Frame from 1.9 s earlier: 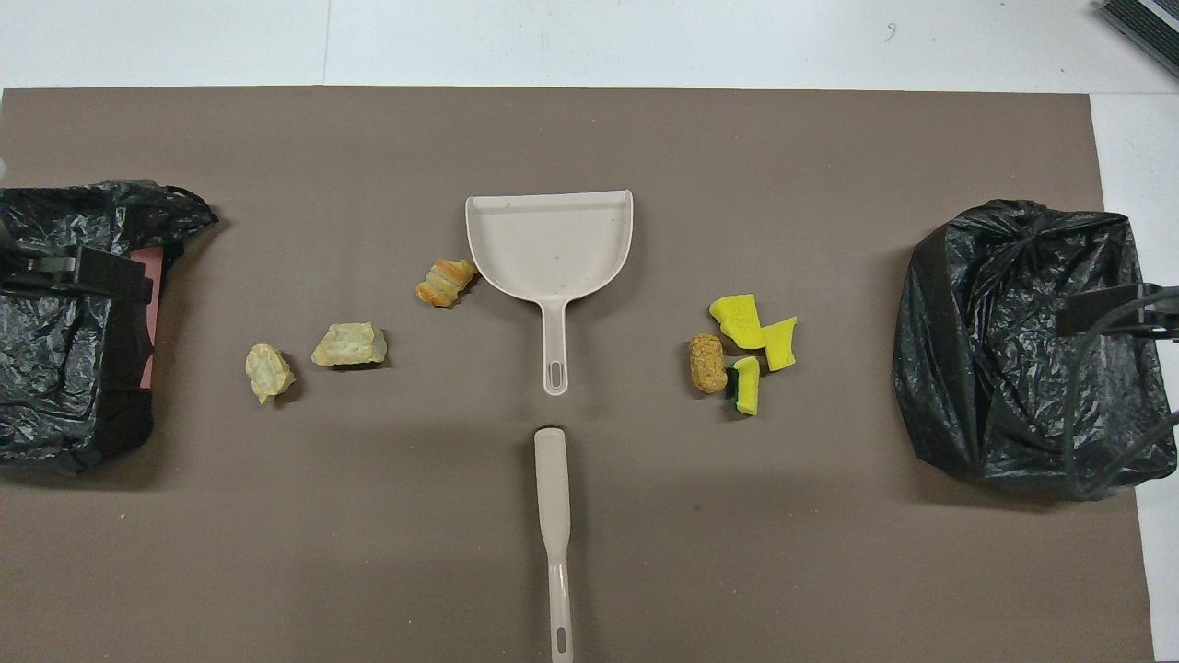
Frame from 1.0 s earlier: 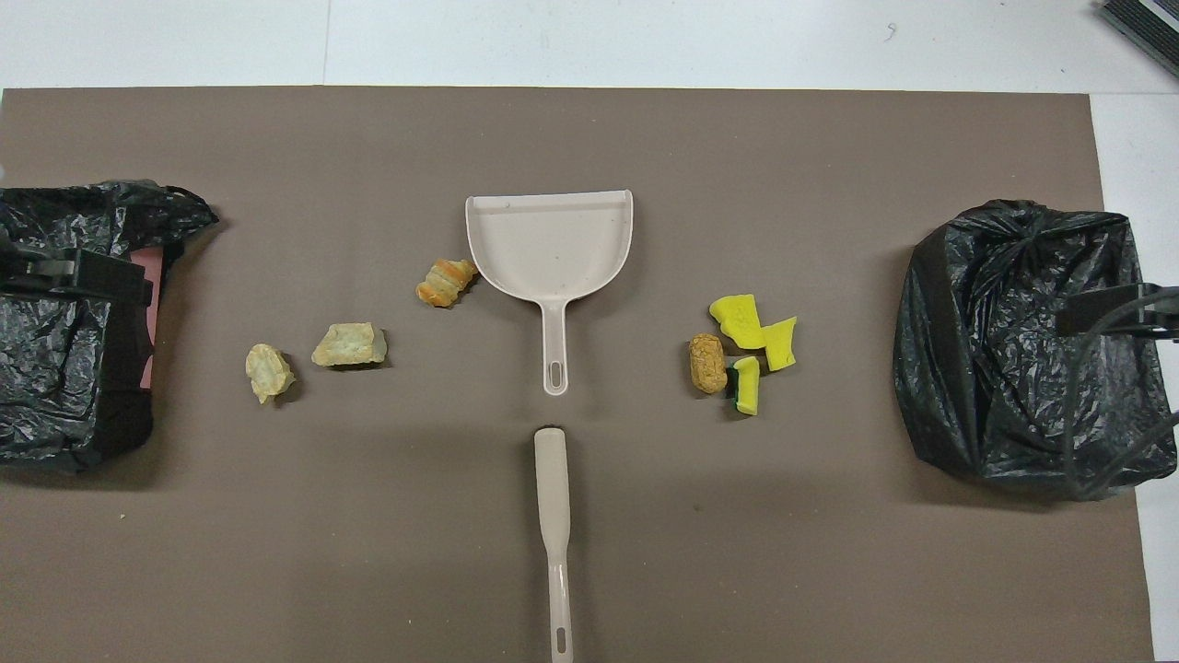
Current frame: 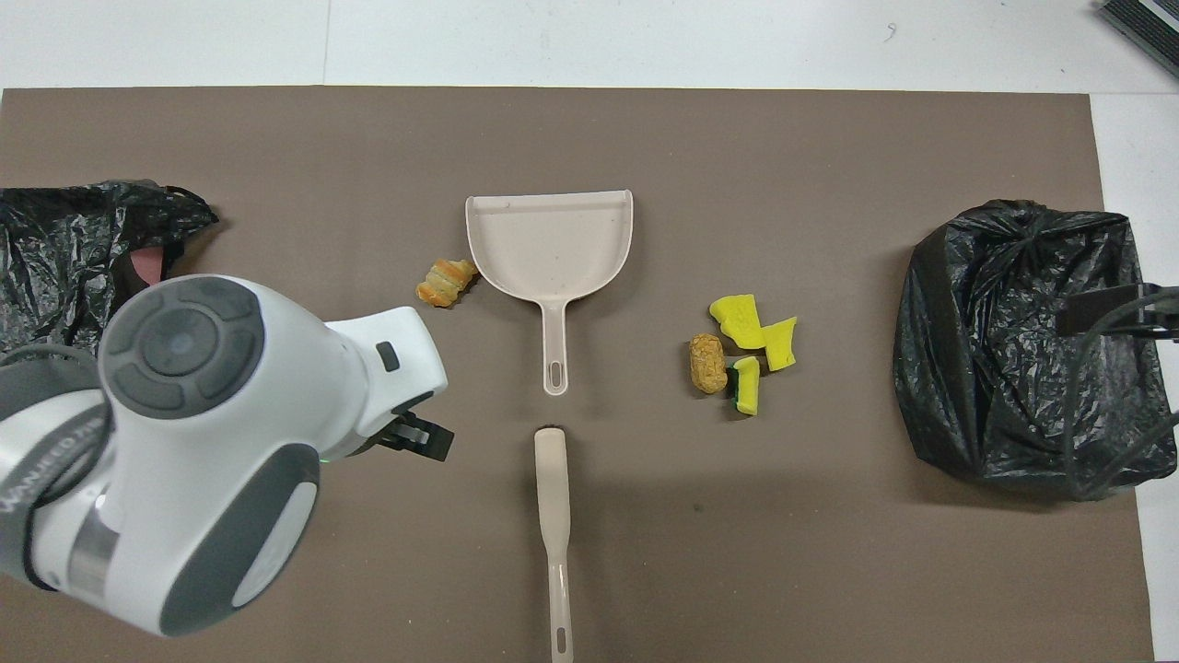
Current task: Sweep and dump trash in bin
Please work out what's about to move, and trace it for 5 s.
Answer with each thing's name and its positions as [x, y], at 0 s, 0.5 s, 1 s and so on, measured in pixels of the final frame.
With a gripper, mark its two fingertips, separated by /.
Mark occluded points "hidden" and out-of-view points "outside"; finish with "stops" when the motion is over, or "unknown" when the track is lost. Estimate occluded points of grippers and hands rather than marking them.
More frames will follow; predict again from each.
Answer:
beige hand brush: [554, 540] [554, 540] [554, 540] [554, 540] [555, 540] [556, 540] [537, 521] [435, 454] [291, 394] [223, 391] [264, 386]
small pale pastry: hidden hidden [269, 372] [269, 372] [269, 372] [269, 372] [269, 372] [269, 372] hidden [278, 370] [309, 363]
robot's left gripper: [421, 435]/[339, 406] [497, 499]/[424, 472] [566, 561]/[497, 541] [597, 600]/[526, 587] [597, 603]/[526, 593] [581, 600]/[539, 595] [563, 588]/[542, 589] [460, 504]/[438, 510] [309, 445]/[287, 451] [224, 453]/[203, 459] [269, 446]/[249, 450]
robot's right gripper: [1173, 328]/[1063, 323] [1173, 328]/[1063, 323] [1173, 328]/[1063, 323] [1173, 328]/[1064, 323] [1177, 338]/[1068, 332] [1163, 349]/[1055, 344] [1156, 355]/[1049, 351] [1156, 359]/[1049, 356] [1029, 343]/[928, 349] [782, 319]/[697, 326] [636, 348]/[561, 350]

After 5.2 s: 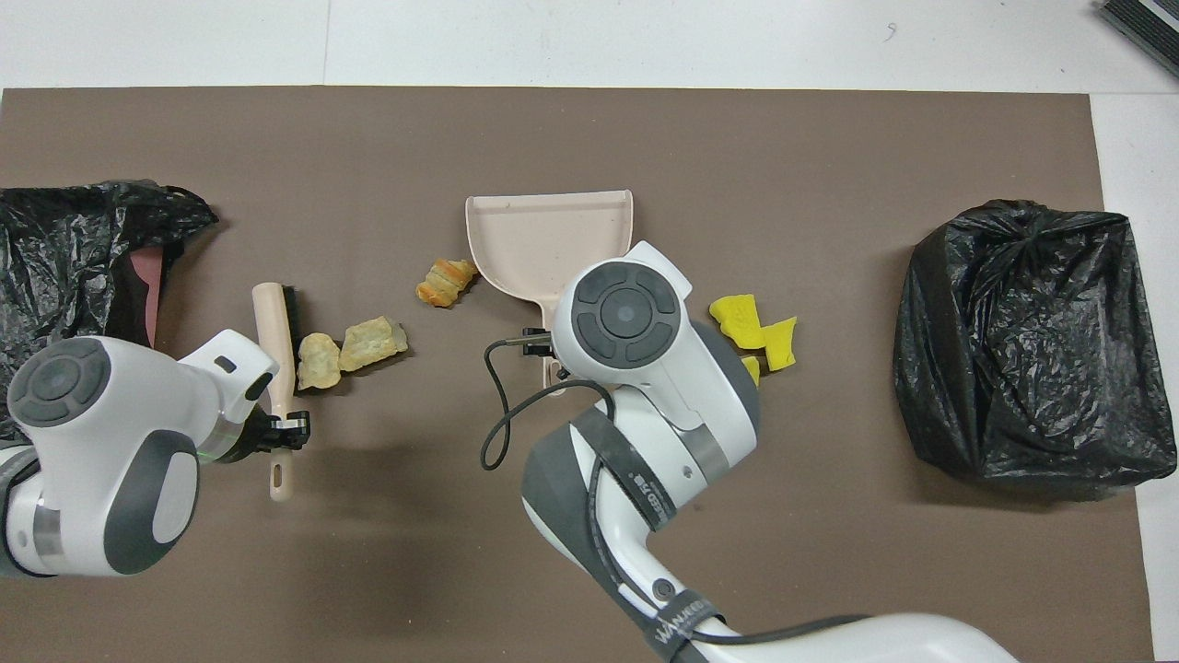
beige dustpan: [551, 258] [551, 258] [547, 257] [548, 258] [557, 265] [536, 361] [529, 370] stops
beige hand brush: [276, 385] [344, 376] [369, 374] [366, 368] [365, 361] [361, 354] [406, 364] [460, 393] [434, 389] [370, 378] [425, 414]
orange striped croissant: [446, 282] [446, 280] [438, 279] [431, 280] [431, 280] [431, 280] [476, 284] [514, 401] [536, 413] stops
pale bread chunk: [372, 343] [419, 331] [431, 332] [427, 333] [427, 333] [427, 333] [460, 351] [499, 293] [504, 334] [488, 329] [497, 325]
small pale pastry: [319, 361] [383, 364] [407, 377] [403, 381] [403, 381] [403, 381] [423, 390] hidden [440, 370] [445, 374] [472, 389]
robot's left gripper: [293, 439]/[273, 443] [361, 431]/[341, 431] [374, 429]/[355, 428] [372, 421]/[352, 421] [370, 416]/[350, 415] [361, 409]/[342, 407] [393, 422]/[375, 414] [443, 461]/[427, 449] [416, 453]/[398, 444] [335, 437]/[316, 432] [421, 472]/[403, 465]
robot's right gripper: [622, 344]/[549, 346] [588, 333]/[520, 339] [570, 341]/[539, 345] [583, 326]/[560, 334] [660, 322]/[647, 344] [639, 371]/[634, 395] [632, 379]/[626, 403] stops

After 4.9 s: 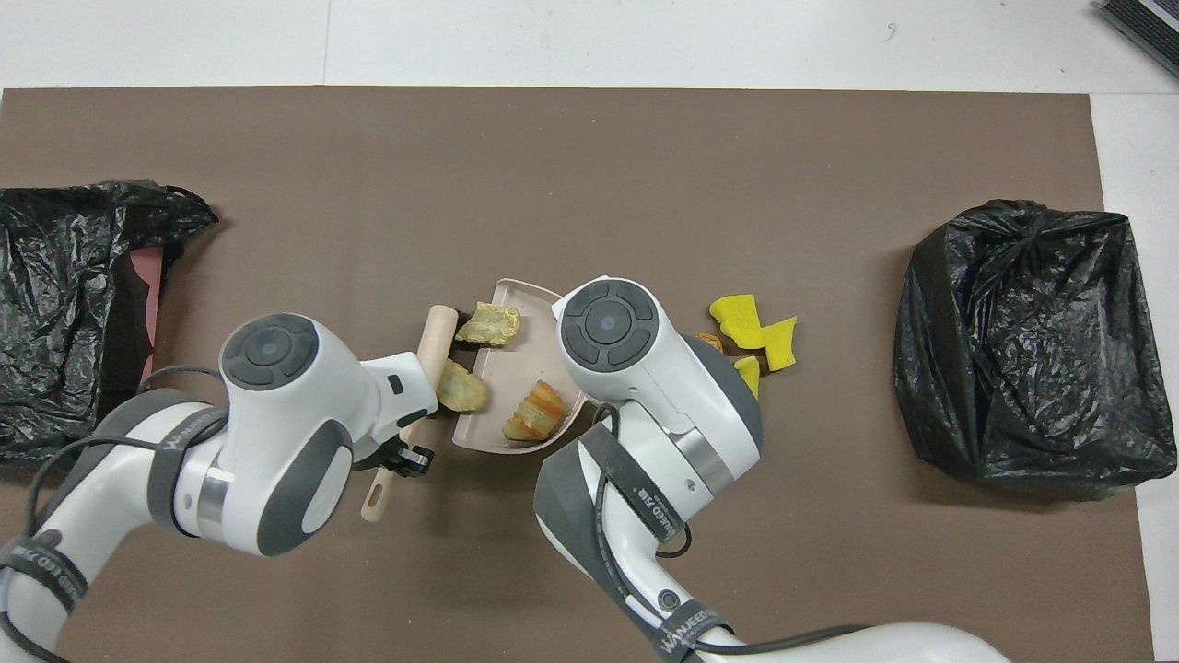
beige dustpan: [529, 370] [533, 368] [544, 352] [609, 310] [775, 275] [1012, 297] [1134, 332] [1159, 349] [1171, 362] [1154, 357] [961, 298]
beige hand brush: [413, 409] [482, 438] [404, 391] [399, 397] [443, 447] [486, 508] [499, 528] stops
orange striped croissant: [536, 413] [558, 401] [561, 382] [621, 344] [781, 314] [1018, 337] [1128, 365] [1077, 411] [1043, 427] stops
pale bread chunk: [488, 326] [540, 322] [543, 304] [606, 258] [761, 219] [985, 246] [1079, 288] [1064, 360] [1022, 387] stops
small pale pastry: [461, 387] [527, 401] [522, 385] [581, 343] [737, 316] [978, 348] [1095, 388] [1056, 348] [1000, 311] [1000, 311] hidden
robot's left gripper: [402, 465]/[384, 459] [479, 495]/[461, 490] [395, 444]/[376, 442] [392, 445]/[372, 443] [463, 508]/[443, 508] [509, 578]/[489, 579] [513, 585]/[492, 588] [538, 557]/[468, 571] [426, 414]/[355, 433] [326, 338]/[250, 351] [221, 303]/[136, 307]
robot's right gripper: [635, 383]/[629, 407] [636, 383]/[630, 406] [650, 370]/[643, 393] [702, 329]/[693, 353] [916, 305]/[906, 333] outside outside outside outside outside [1085, 353]/[1063, 381]

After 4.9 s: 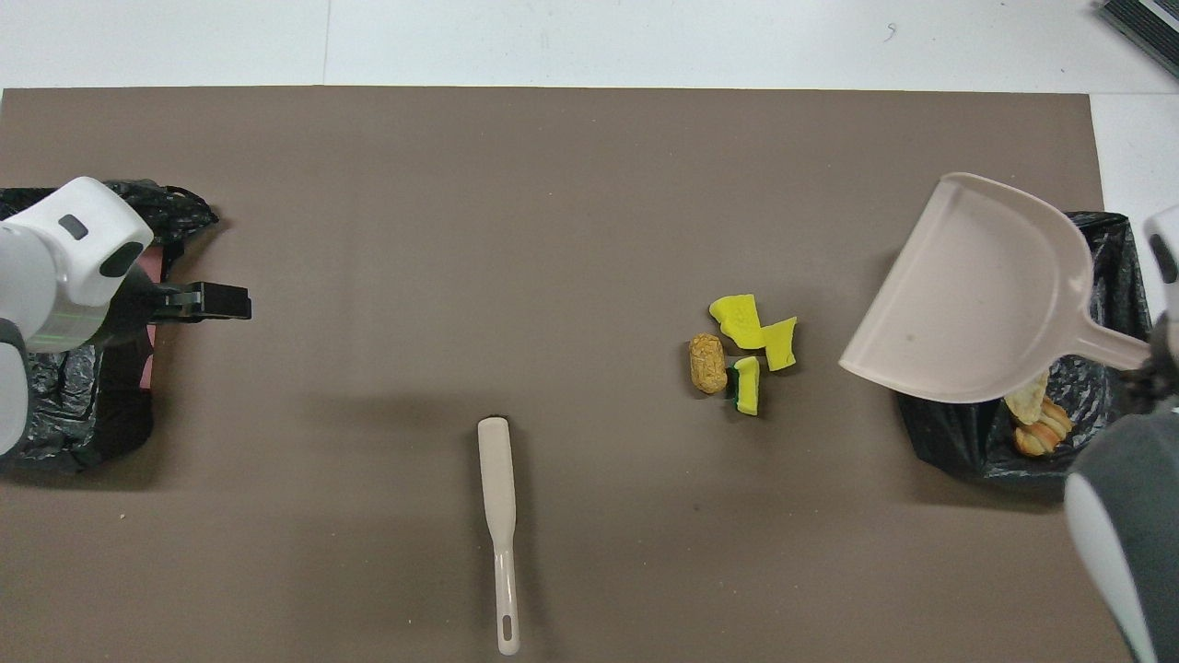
beige dustpan: [995, 302] [787, 275] [612, 256] [520, 252] [497, 253] [501, 254] [501, 254] [501, 254] [501, 254] [500, 251] [470, 210]
robot's left gripper: [237, 306]/[154, 311] [160, 298]/[65, 299] [112, 317]/[6, 316] [117, 325]/[11, 325] [134, 344]/[29, 340] [183, 344]/[86, 337] [299, 301]/[215, 286] [427, 293]/[352, 283] [532, 319]/[463, 325] [530, 333]/[502, 338] [484, 294]/[461, 295]
robot's right gripper: [1140, 346]/[1121, 377] [842, 371]/[813, 384] [620, 358]/[594, 361] [519, 339]/[495, 341] [522, 336]/[497, 338] [542, 343]/[470, 350] [547, 478]/[469, 491] [549, 569]/[479, 588] [540, 580]/[477, 596] [516, 589]/[496, 594] [528, 587]/[508, 592]

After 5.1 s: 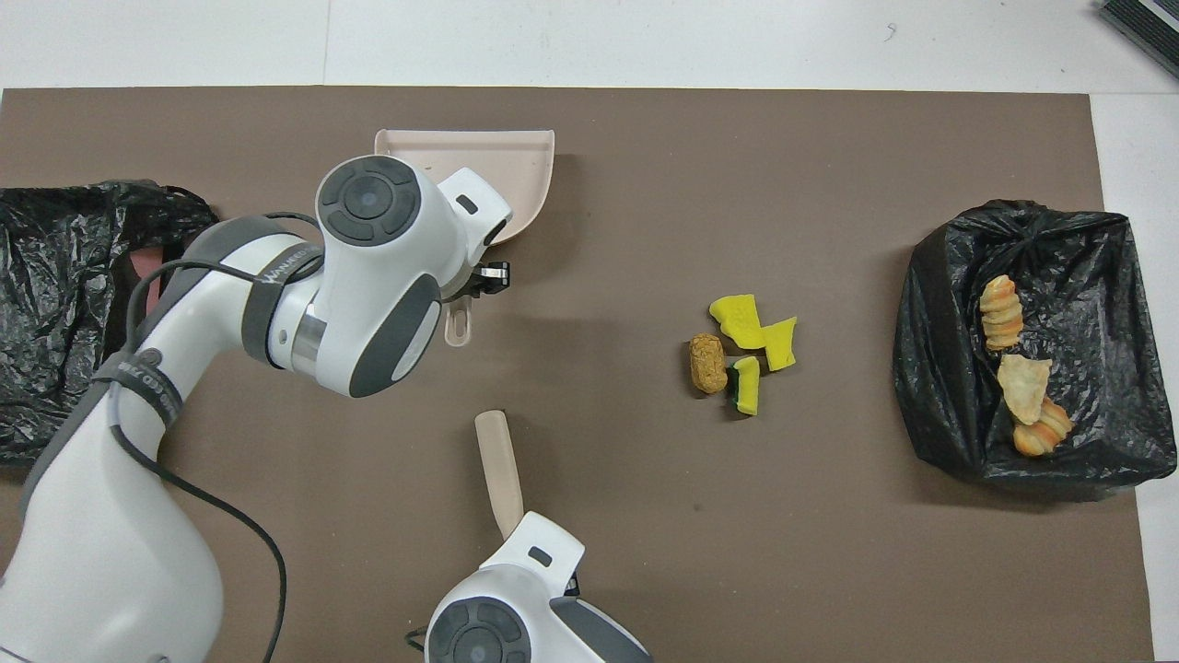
beige dustpan: [464, 203] [450, 218] [456, 255] [486, 303] [539, 350] [555, 359] [557, 363] [556, 344] [533, 328] [527, 366] [531, 398]
beige hand brush: [510, 521] [632, 446] [749, 382] [833, 370] [815, 378] [754, 394] [667, 404] [680, 411] [746, 478] [732, 508] [661, 514]
large yellow sponge piece: [737, 319] [737, 319] [737, 319] [737, 319] [736, 319] [690, 314] [600, 306] [560, 291] [539, 277] [537, 312] [541, 343]
small yellow sponge piece: [779, 343] [779, 343] [779, 343] [779, 343] [778, 336] [714, 349] [619, 361] [574, 344] [549, 328] [540, 362] [542, 393]
yellow-green sponge piece: [744, 385] [744, 385] hidden [744, 385] [744, 385] [746, 390] hidden [685, 453] [685, 453] [678, 451] [622, 442]
brown nugget: [707, 363] [707, 363] [707, 363] [707, 363] [707, 363] [679, 374] [607, 401] [575, 392] [548, 376] [536, 414] [537, 445]
robot's left gripper: [472, 288]/[449, 288] [403, 290]/[381, 283] [375, 330]/[359, 314] [386, 344]/[378, 322] [436, 381]/[432, 358] [456, 395]/[451, 373] [461, 403]/[456, 381] [461, 377]/[456, 355] [431, 351]/[428, 329] [406, 361]/[408, 338] [426, 417]/[426, 393]
robot's right gripper: [533, 582]/[513, 587] [651, 517]/[629, 520] [767, 449]/[745, 450] [864, 427]/[842, 431] [846, 425]/[826, 430] [782, 454]/[763, 459] [677, 476]/[659, 480] [677, 467]/[657, 472] [785, 553]/[763, 555] [749, 578]/[728, 577] [670, 580]/[651, 579]

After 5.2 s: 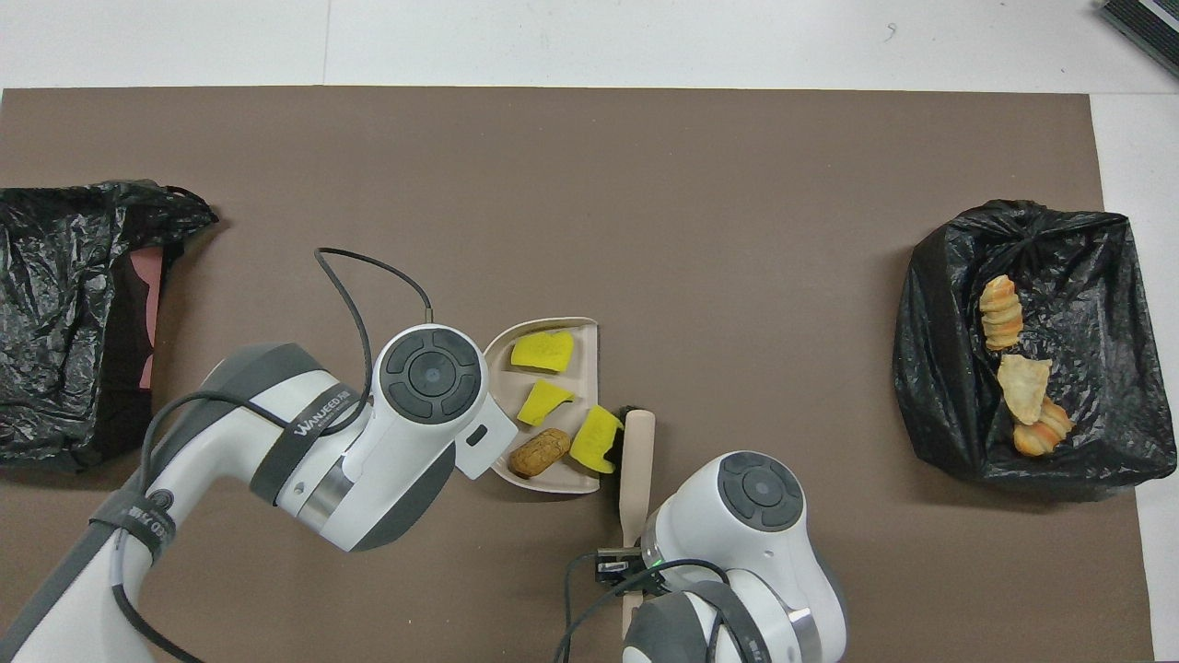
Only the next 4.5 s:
beige dustpan: [532, 405] [529, 372] [510, 342] [460, 303] [339, 267] [193, 276] [58, 315] hidden hidden hidden
beige hand brush: [634, 516] [613, 499] [631, 494] [638, 502] [593, 545] [577, 558] stops
large yellow sponge piece: [542, 350] [542, 319] [522, 288] [472, 246] [357, 207] [218, 213] [82, 252] hidden hidden [6, 250]
small yellow sponge piece: [543, 400] [533, 358] [513, 327] [460, 287] [341, 250] [197, 257] [63, 296] hidden hidden [0, 291]
yellow-green sponge piece: [597, 438] [562, 409] [543, 389] [487, 349] [365, 320] [219, 331] [79, 370] hidden [6, 389] [4, 373]
brown nugget: [538, 451] [519, 407] [492, 377] [437, 339] [311, 304] [164, 313] hidden hidden hidden [33, 298]
robot's left gripper: [428, 414]/[428, 391] [434, 387]/[433, 365] [420, 365]/[419, 342] [353, 322]/[353, 300] [213, 275]/[215, 250] [46, 284]/[49, 258] outside outside outside outside
robot's right gripper: [640, 587]/[621, 587] [615, 566]/[595, 569] [663, 564]/[642, 570] [658, 594]/[635, 594] [601, 630]/[579, 630] [590, 632]/[570, 632] [589, 623]/[551, 623] [600, 581]/[529, 583] [694, 472]/[620, 464] [779, 377]/[700, 365]

